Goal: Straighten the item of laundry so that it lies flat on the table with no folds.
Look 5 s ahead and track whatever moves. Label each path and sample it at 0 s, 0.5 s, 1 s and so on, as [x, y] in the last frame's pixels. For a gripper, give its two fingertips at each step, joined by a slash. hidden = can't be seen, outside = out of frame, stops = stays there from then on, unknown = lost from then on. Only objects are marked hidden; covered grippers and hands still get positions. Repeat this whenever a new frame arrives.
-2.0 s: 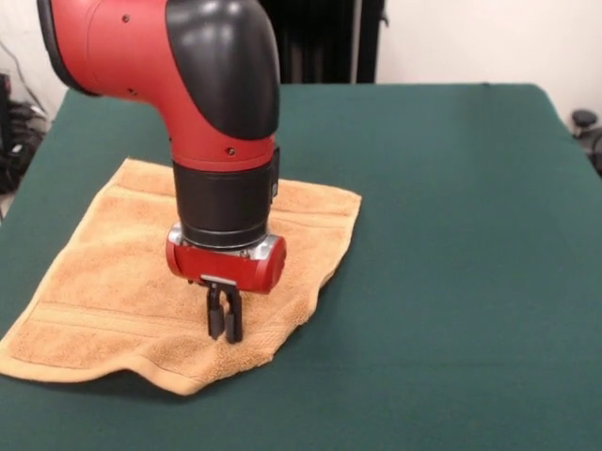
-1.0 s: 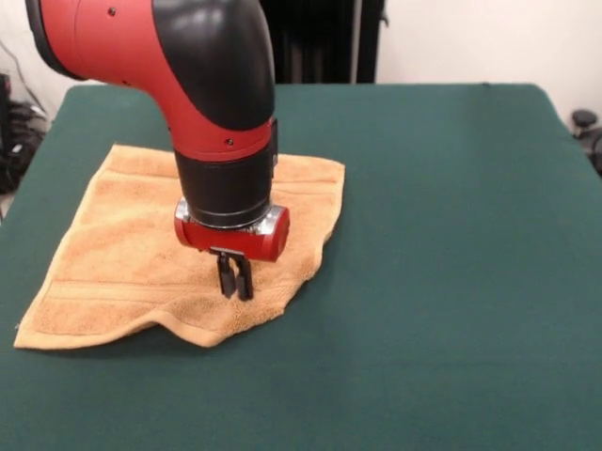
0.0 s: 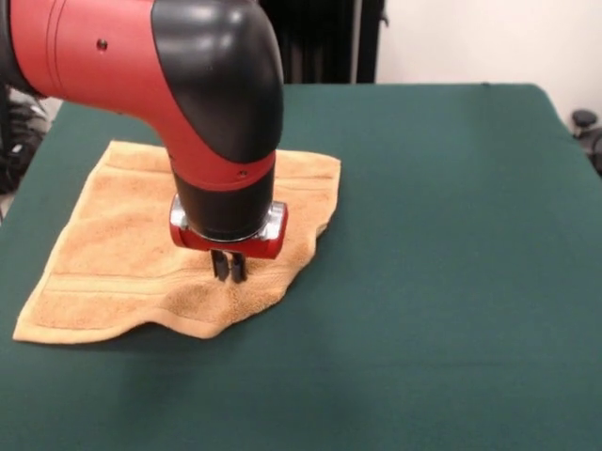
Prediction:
orange towel: [176, 237] [171, 233] [171, 213] [163, 192] [152, 198] [166, 221] [175, 235] stops
gripper: [231, 282]/[231, 282] [225, 278]/[225, 278] [217, 213]/[217, 213] [194, 162]/[194, 162] [145, 175]/[145, 175] [147, 166]/[122, 159] [155, 165]/[118, 155] [157, 175]/[120, 166] [169, 228]/[132, 219] [197, 260]/[162, 252] [196, 261]/[163, 253]

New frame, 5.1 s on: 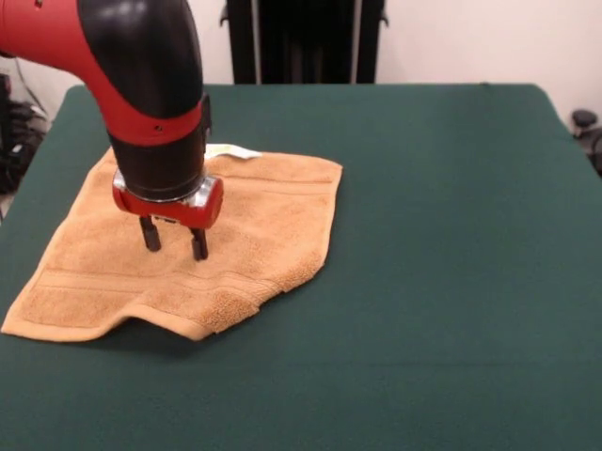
gripper: [196, 261]/[163, 253] [195, 262]/[163, 253] [195, 262]/[162, 253] [201, 258]/[167, 249] [242, 226]/[206, 218] [272, 223]/[235, 216] [330, 246]/[294, 236] [364, 290]/[329, 276] stops

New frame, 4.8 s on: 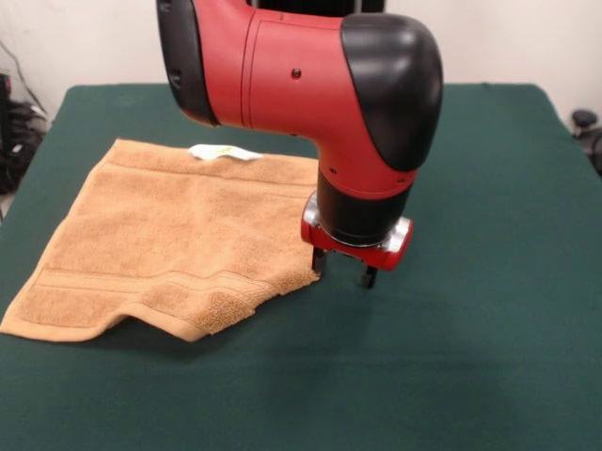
gripper: [362, 292]/[327, 279] [362, 292]/[327, 279] [363, 291]/[328, 277] [355, 286]/[320, 272] [295, 272]/[260, 256] [246, 261]/[208, 242] [211, 333]/[169, 317] [175, 351]/[135, 335] [161, 363]/[124, 348] [154, 367]/[121, 353] [156, 365]/[123, 353]

